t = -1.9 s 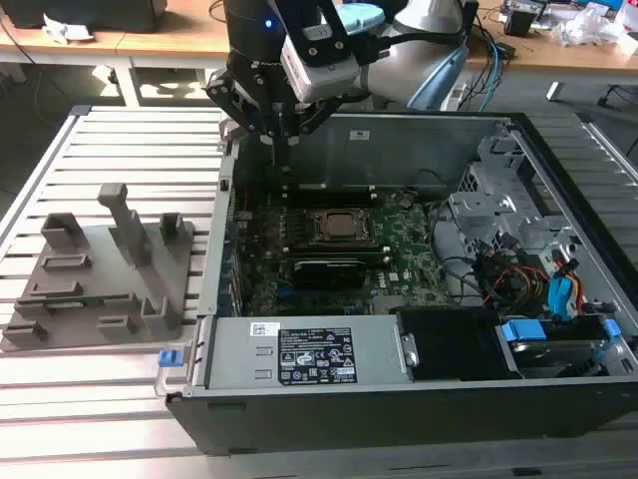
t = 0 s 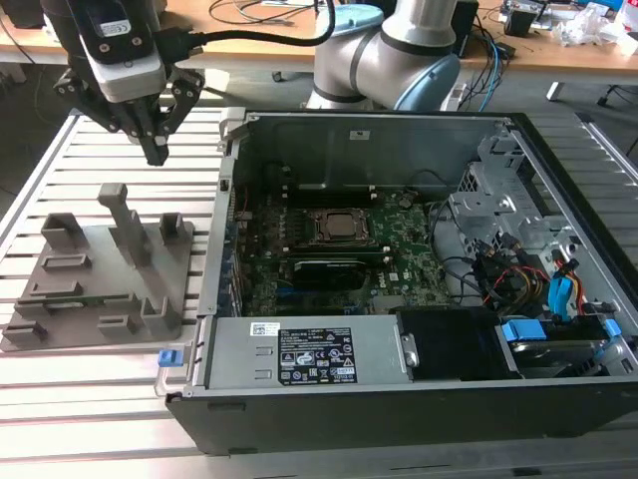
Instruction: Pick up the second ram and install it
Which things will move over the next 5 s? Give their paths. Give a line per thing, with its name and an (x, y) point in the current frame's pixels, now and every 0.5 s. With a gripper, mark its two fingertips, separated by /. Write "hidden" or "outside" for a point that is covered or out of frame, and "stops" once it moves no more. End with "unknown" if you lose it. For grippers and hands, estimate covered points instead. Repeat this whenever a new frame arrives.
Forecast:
gripper: (159, 176)/(158, 176) (142, 176)/(141, 176) (122, 177)/(121, 177) (103, 177)/(103, 177) (84, 178)/(84, 178) (63, 179)/(62, 179) (43, 179)/(42, 179) (26, 181)/(25, 181) (22, 188)/(22, 188) (25, 191)/(24, 191) (29, 195)/(28, 195)

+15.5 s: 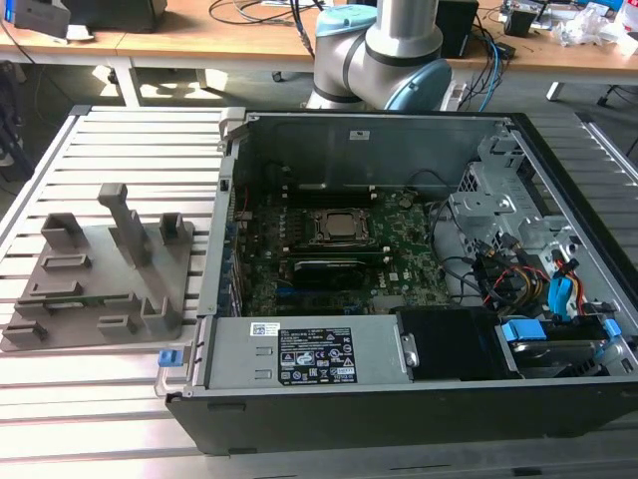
gripper: (28, 194)/(28, 195) (28, 195)/(27, 195) (28, 195)/(27, 195) (31, 189)/(24, 202) (32, 188)/(24, 203) (34, 195)/(27, 209) (37, 200)/(30, 214) (39, 204)/(32, 218) (41, 206)/(34, 221) (43, 210)/(37, 224) (46, 213)/(39, 227)

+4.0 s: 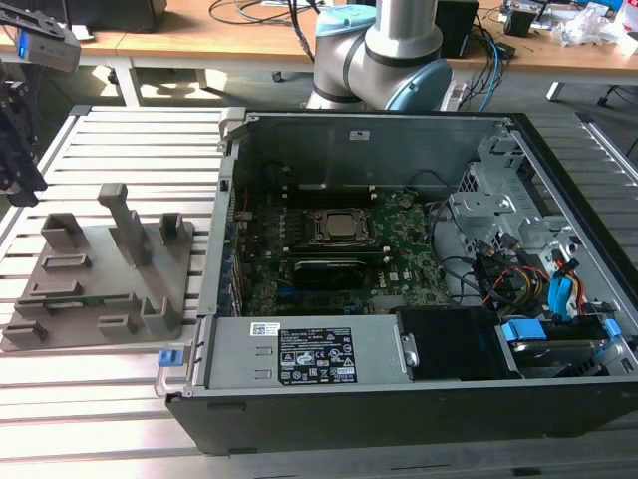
gripper: (41, 206)/(34, 221) (43, 210)/(37, 224) (46, 213)/(39, 227) (48, 216)/(41, 230) (49, 218)/(42, 232) (51, 221)/(45, 235) (53, 224)/(47, 238) (55, 227)/(49, 241) (56, 229)/(50, 243) (58, 231)/(52, 245) (60, 235)/(54, 249)

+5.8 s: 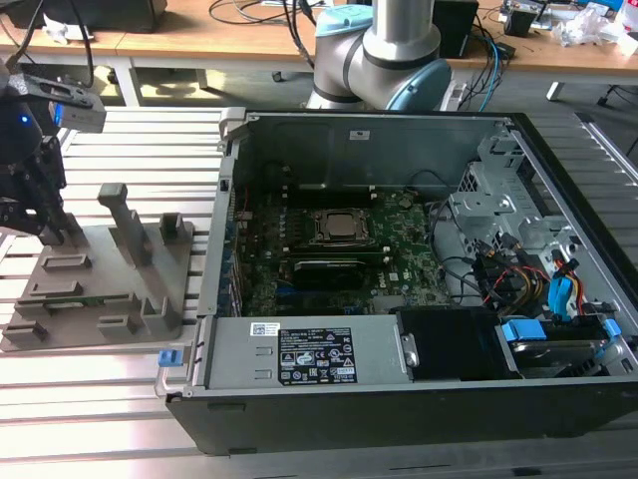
gripper: (64, 241)/(59, 255) (66, 244)/(61, 258) (68, 248)/(63, 261) (67, 265)/(61, 279) (68, 269)/(63, 283) (70, 272)/(66, 286) (72, 275)/(67, 288) (74, 282)/(69, 295) (74, 297)/(70, 311) (82, 304)/(78, 318) (85, 306)/(81, 319)

